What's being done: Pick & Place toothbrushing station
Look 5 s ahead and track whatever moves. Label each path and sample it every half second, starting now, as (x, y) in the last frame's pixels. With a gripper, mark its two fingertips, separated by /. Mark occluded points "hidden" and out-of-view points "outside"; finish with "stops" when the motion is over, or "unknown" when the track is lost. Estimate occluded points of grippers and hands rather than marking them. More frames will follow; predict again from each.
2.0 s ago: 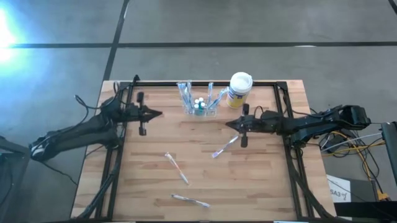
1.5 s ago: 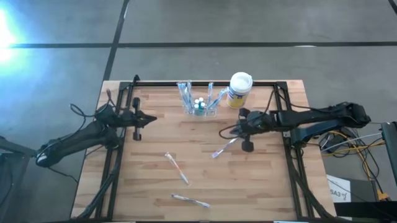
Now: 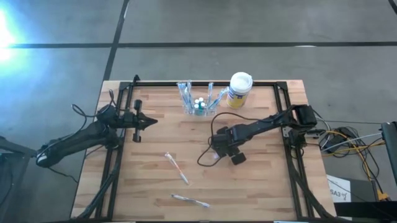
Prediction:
wrapped purple toothbrush: (226, 146) (221, 133) (217, 120) (213, 107) (213, 104) (213, 101) stops
robot's right gripper: (228, 151)/(226, 147) (223, 148)/(223, 148) (208, 137)/(208, 137) (212, 110)/(212, 110) (212, 98)/(212, 98) (210, 99)/(210, 99) (210, 103)/(210, 103) (209, 103)/(211, 102) (209, 104)/(213, 99) (222, 126)/(223, 122) (247, 122)/(247, 122)

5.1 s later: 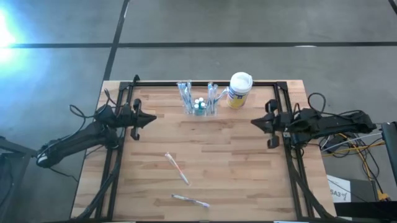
robot's right gripper: (250, 122)/(250, 122) (264, 117)/(264, 117) (258, 120)/(258, 120) (255, 120)/(255, 120) (255, 120)/(255, 120) (258, 113)/(258, 113) (243, 113)/(243, 113) (209, 135)/(209, 135) (185, 161)/(187, 155) (176, 172)/(179, 164) (177, 172)/(180, 164)

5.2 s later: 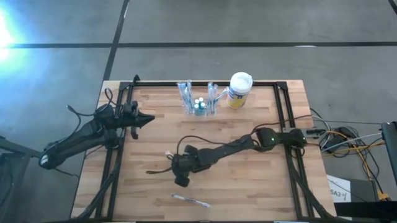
wrapped orange toothbrush: (177, 168) (185, 157) (194, 146) (231, 134) (247, 129) (258, 128) (254, 128) (235, 128) (219, 124) (212, 120) (209, 119)
robot's left gripper: (155, 118)/(155, 118) (155, 118)/(155, 118) (155, 118)/(155, 118) (155, 116)/(155, 116) (154, 114)/(154, 114) (154, 113)/(154, 113) (159, 116)/(159, 116) (167, 111)/(166, 114) (176, 109)/(175, 118) (185, 115)/(183, 124) (195, 111)/(194, 120)
robot's right gripper: (179, 170)/(181, 165) (180, 161)/(180, 161) (194, 144)/(194, 144) (226, 133)/(226, 133) (240, 130)/(240, 129) (250, 128)/(250, 127) (247, 127)/(247, 127) (231, 125)/(231, 124) (213, 126)/(213, 125) (208, 120)/(208, 120) (205, 119)/(205, 119)

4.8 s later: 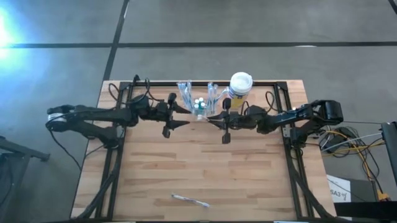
wrapped orange toothbrush: (210, 120) (208, 119) (208, 119) (208, 119) (208, 118) (208, 118) (208, 118) (208, 118) (207, 119) (206, 120) (197, 117)
robot's left gripper: (190, 112)/(188, 121) (200, 111)/(199, 120) (203, 112)/(202, 122) (204, 111)/(202, 121) (204, 111)/(203, 119) (204, 113)/(202, 121) (204, 111)/(203, 120) (204, 111)/(203, 118) (204, 114)/(204, 116) (204, 117)/(204, 117) (201, 115)/(201, 116)

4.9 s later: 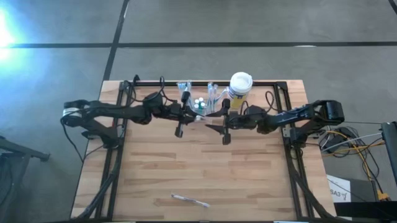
wrapped orange toothbrush: (201, 120) (184, 109) (185, 106) (186, 103) (187, 101) (188, 102) stops
robot's left gripper: (203, 116)/(203, 117) (186, 106)/(186, 106) (180, 99)/(180, 100) (185, 94)/(186, 95) (186, 96)/(186, 96) (186, 96)/(186, 97) (185, 98)/(188, 103) (179, 95)/(182, 103) (161, 106)/(162, 113) (154, 117)/(154, 117) (156, 123)/(156, 123)
robot's right gripper: (205, 125)/(205, 116) (221, 124)/(221, 115) (238, 115)/(238, 114) (241, 113)/(241, 113) (241, 113)/(241, 113) (241, 113)/(241, 113) (241, 113)/(241, 113) (238, 115)/(238, 115) (238, 116)/(238, 116) stops

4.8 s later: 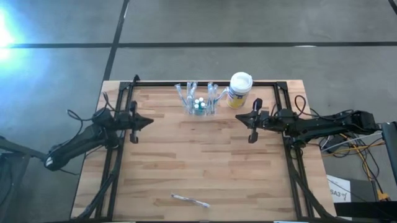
robot's left gripper: (154, 121)/(154, 121) (155, 128)/(155, 128) (157, 129)/(157, 130) (157, 126)/(157, 126) (157, 126)/(157, 127) (157, 126)/(157, 127) (157, 126)/(157, 127) (157, 127)/(157, 127) (158, 126)/(158, 127) (157, 130)/(157, 131) (156, 134)/(156, 134)
robot's right gripper: (235, 116)/(235, 116) (235, 116)/(235, 116) (234, 117)/(234, 116) (212, 139)/(212, 139) (196, 170)/(196, 169) (187, 202)/(187, 193) (192, 211)/(193, 202) (196, 192)/(196, 184) (199, 187)/(199, 180) (202, 180)/(202, 179) (198, 155)/(198, 155)

